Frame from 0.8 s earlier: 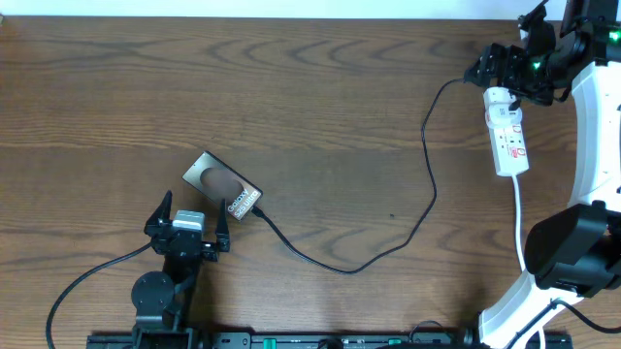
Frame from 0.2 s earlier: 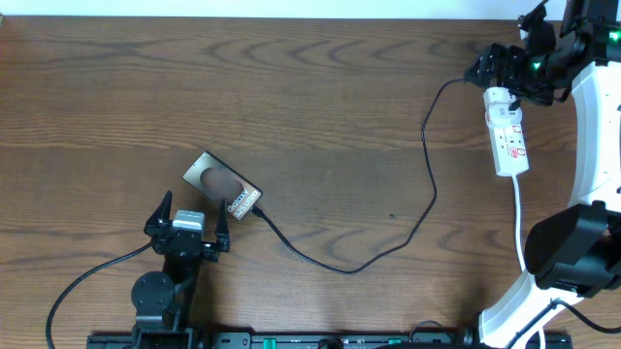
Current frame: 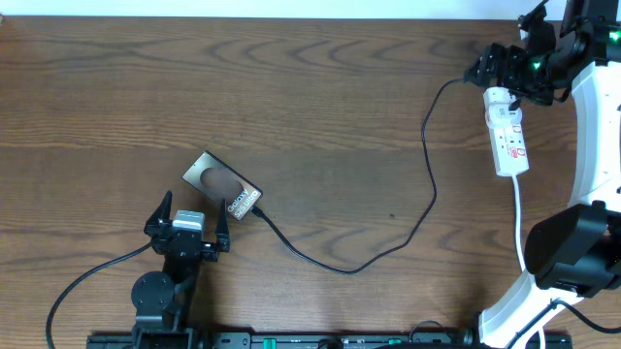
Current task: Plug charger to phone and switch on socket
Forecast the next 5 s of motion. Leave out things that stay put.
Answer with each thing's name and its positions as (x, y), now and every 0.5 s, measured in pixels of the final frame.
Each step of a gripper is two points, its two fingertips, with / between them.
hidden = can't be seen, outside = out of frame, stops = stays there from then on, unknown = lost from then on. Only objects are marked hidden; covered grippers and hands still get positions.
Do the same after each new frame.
robot's right gripper: (467, 75)/(510, 88) (455, 40)/(504, 36) (418, 142)/(470, 105) (418, 214)/(465, 189) (448, 200)/(503, 196) (458, 197)/(513, 198) stops

